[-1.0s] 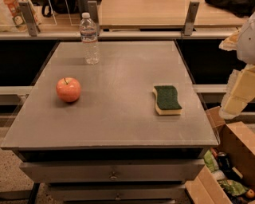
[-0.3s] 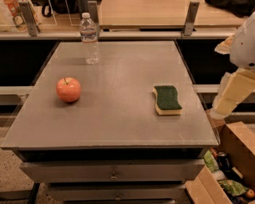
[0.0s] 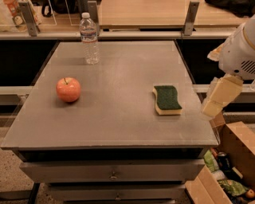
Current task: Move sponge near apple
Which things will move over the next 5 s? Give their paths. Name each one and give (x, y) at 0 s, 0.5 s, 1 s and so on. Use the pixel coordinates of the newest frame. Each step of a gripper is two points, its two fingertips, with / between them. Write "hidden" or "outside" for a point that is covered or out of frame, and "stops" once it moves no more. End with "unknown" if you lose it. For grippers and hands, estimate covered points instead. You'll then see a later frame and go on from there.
green and yellow sponge: (167, 100) (167, 100) (167, 100) (167, 100) (167, 100) (167, 100) (167, 100) (166, 99) (161, 95) (146, 93) (130, 92)
robot gripper: (205, 116)/(210, 56) (190, 115)/(195, 63) (179, 116)/(183, 67) (177, 116)/(179, 71) (177, 118)/(177, 74) (176, 119)/(176, 77) (174, 118)/(175, 81) (171, 114)/(172, 84) (167, 109)/(169, 80) (153, 106)/(153, 78) (139, 104)/(137, 76)

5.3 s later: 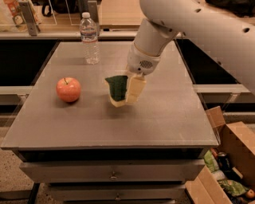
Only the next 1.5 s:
green and yellow sponge: (120, 90) (112, 90) (104, 90) (98, 90)
robot gripper: (129, 102)/(126, 75) (121, 102)/(119, 75) (114, 101)/(111, 75) (109, 101)/(106, 75)

